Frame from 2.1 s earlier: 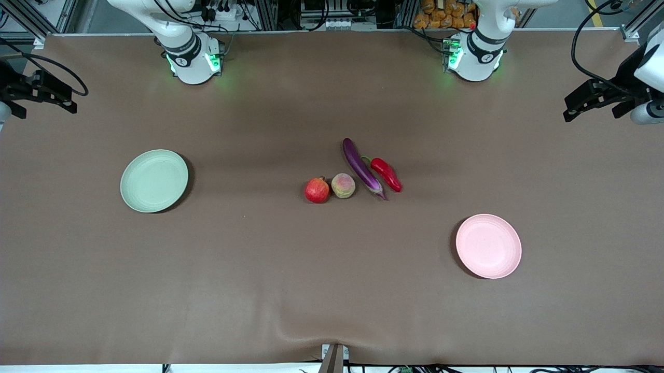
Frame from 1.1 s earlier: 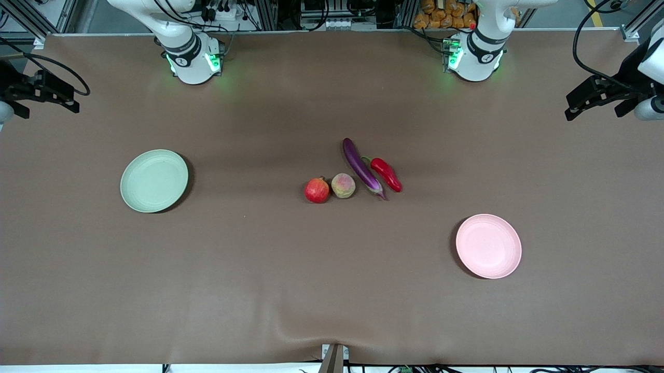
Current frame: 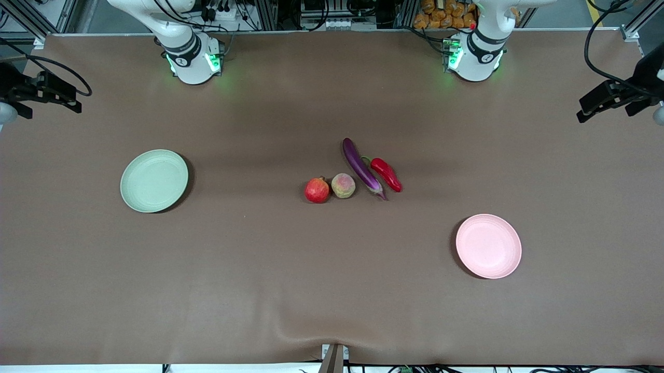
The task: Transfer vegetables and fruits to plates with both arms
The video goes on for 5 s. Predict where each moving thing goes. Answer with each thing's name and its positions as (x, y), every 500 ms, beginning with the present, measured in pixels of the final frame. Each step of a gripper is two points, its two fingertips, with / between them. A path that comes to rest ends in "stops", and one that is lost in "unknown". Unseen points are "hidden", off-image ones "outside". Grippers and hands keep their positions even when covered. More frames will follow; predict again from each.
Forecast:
red chili pepper: (386, 174) (386, 174) (386, 174) (386, 174) (386, 174) (386, 174) (394, 176) (430, 189) (485, 218) (509, 238) (510, 243)
robot's left gripper: (580, 120)/(625, 113) (560, 152)/(601, 145) (456, 199)/(489, 188) (399, 191)/(425, 179) (386, 185)/(408, 170) (385, 189)/(403, 175) (389, 189)/(397, 184) (436, 207)/(443, 203) (495, 237)/(503, 232) (520, 261)/(527, 256) (518, 262)/(526, 257)
robot's right gripper: (34, 114)/(79, 109) (34, 114)/(79, 109) (34, 115)/(79, 109) (36, 114)/(81, 108) (36, 111)/(77, 105) (38, 112)/(79, 106) (49, 115)/(90, 107) (85, 168)/(119, 162) (146, 184)/(180, 181) (241, 177)/(270, 188) (299, 182)/(321, 198)

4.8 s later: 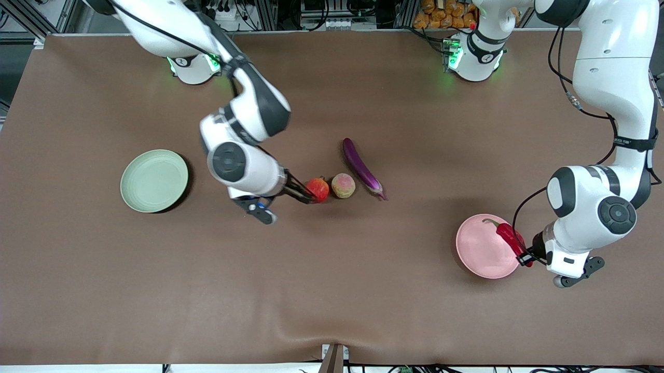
red pomegranate: (317, 190) (317, 190) (318, 190) (292, 187) (214, 177) (166, 175) hidden hidden hidden (159, 173) (159, 173)
purple eggplant: (362, 168) (362, 168) (362, 168) (362, 168) (362, 168) (362, 168) (371, 174) (385, 184) (399, 194) (442, 222) (473, 238)
robot's left gripper: (520, 261)/(527, 257) (514, 265)/(530, 255) (486, 256)/(510, 242) (431, 227)/(455, 213) (393, 193)/(414, 179) (359, 172)/(378, 157) (349, 161)/(367, 148) (352, 167)/(363, 158) (375, 185)/(384, 179) (427, 212)/(438, 208) (463, 228)/(475, 226)
robot's right gripper: (281, 179)/(306, 195) (302, 183)/(324, 199) (308, 185)/(328, 199) (283, 185)/(301, 196) (194, 173)/(217, 180) (153, 178)/(175, 180) (142, 174)/(163, 174) (147, 167)/(171, 169) (187, 162)/(211, 172) (278, 166)/(298, 185) (330, 177)/(345, 197)

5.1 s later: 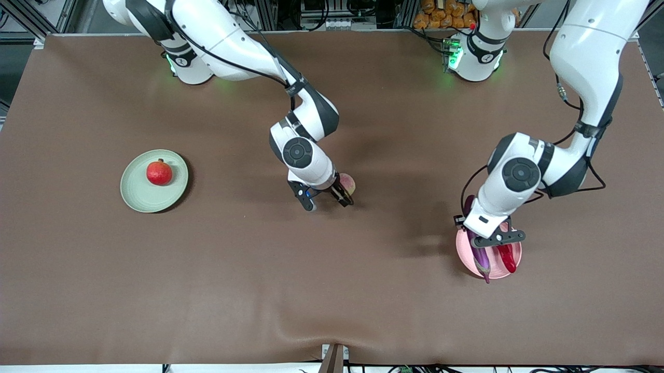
pink-green peach: (343, 185) (343, 188) (281, 189) (216, 189) (170, 192) (140, 195) (142, 191) stops
robot's left gripper: (465, 229)/(477, 227) (471, 227)/(483, 226) (476, 235)/(492, 233) (504, 243)/(536, 235) (518, 242)/(552, 232) (533, 230)/(569, 219) (544, 201)/(581, 191) (536, 171)/(578, 163) (549, 153)/(594, 145) (565, 133)/(607, 127) (557, 127)/(600, 123)
robot's right gripper: (331, 179)/(346, 199) (340, 180)/(354, 198) (292, 179)/(309, 196) (208, 180)/(231, 190) (153, 190)/(176, 195) (127, 194)/(149, 197) (131, 188)/(154, 191) (111, 184)/(138, 187) (73, 177)/(110, 172) (26, 131)/(69, 126) (37, 120)/(79, 115)

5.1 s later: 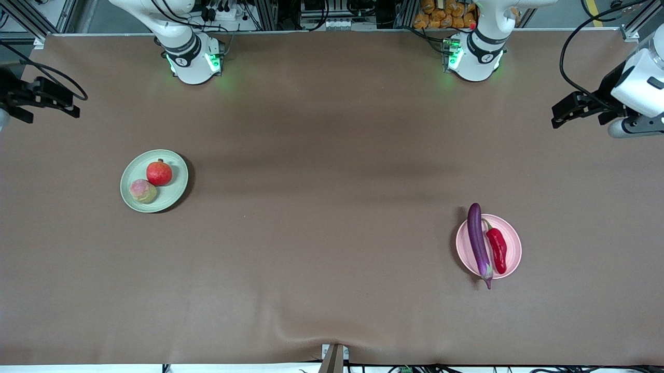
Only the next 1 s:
robot's left gripper: (555, 126)/(598, 122) (562, 111)/(607, 107) (578, 104)/(624, 99)
robot's right gripper: (35, 119)/(78, 114) (29, 112)/(72, 100) (29, 111)/(72, 100)

